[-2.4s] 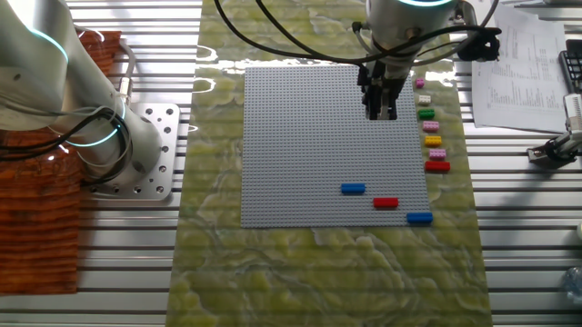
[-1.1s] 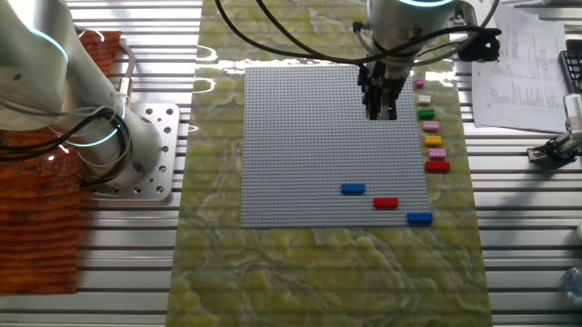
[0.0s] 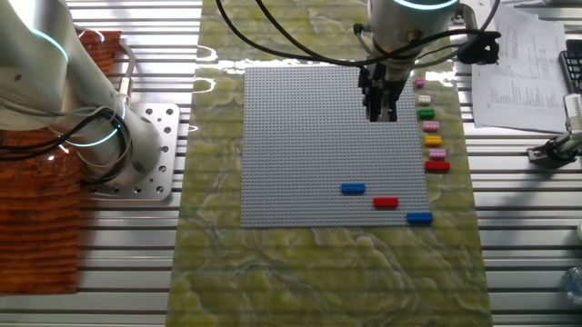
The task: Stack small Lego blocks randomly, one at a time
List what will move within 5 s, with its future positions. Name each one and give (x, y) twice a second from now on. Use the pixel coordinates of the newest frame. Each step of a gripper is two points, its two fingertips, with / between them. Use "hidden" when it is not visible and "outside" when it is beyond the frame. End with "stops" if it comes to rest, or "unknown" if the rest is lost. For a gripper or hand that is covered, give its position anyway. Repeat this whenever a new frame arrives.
gripper: (371, 115)/(371, 115) (381, 125)/(381, 125) (398, 140)/(398, 140) (416, 141)/(416, 141) (431, 137)/(431, 137) (431, 137)/(431, 137) (432, 137)/(432, 137) (431, 143)/(431, 143) (434, 154)/(436, 162) (434, 160)/(436, 168) (434, 156)/(438, 169)

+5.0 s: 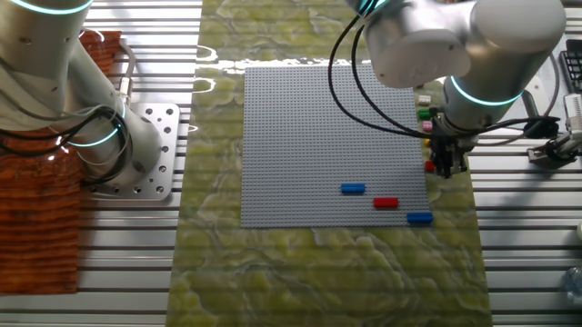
red Lego brick: (437, 166) (437, 166) (437, 167) (437, 167) (437, 167) (437, 168) (437, 168) (437, 168) (435, 162) (419, 158) (384, 159)
gripper: (434, 156)/(438, 169) (435, 155)/(439, 172) (437, 161)/(439, 170) (437, 161)/(439, 169) (437, 162)/(439, 170) (437, 162)/(439, 170) (437, 162)/(439, 170) (437, 163)/(438, 169) (440, 156)/(441, 162) (419, 156)/(419, 162) (377, 156)/(378, 162)

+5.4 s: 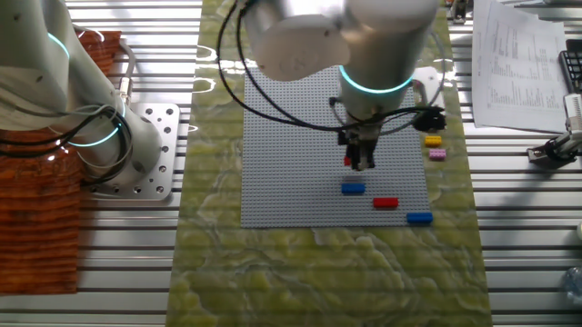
red Lego brick: (356, 161) (356, 162) (356, 162) (347, 161) (336, 161) (330, 162) (329, 167) (331, 168) stops
gripper: (354, 158)/(355, 164) (354, 159)/(355, 165) (354, 158)/(355, 163) (353, 158)/(354, 164) (338, 156)/(339, 161) (324, 157)/(325, 163) (332, 163)/(333, 168) (330, 166)/(330, 171) stops

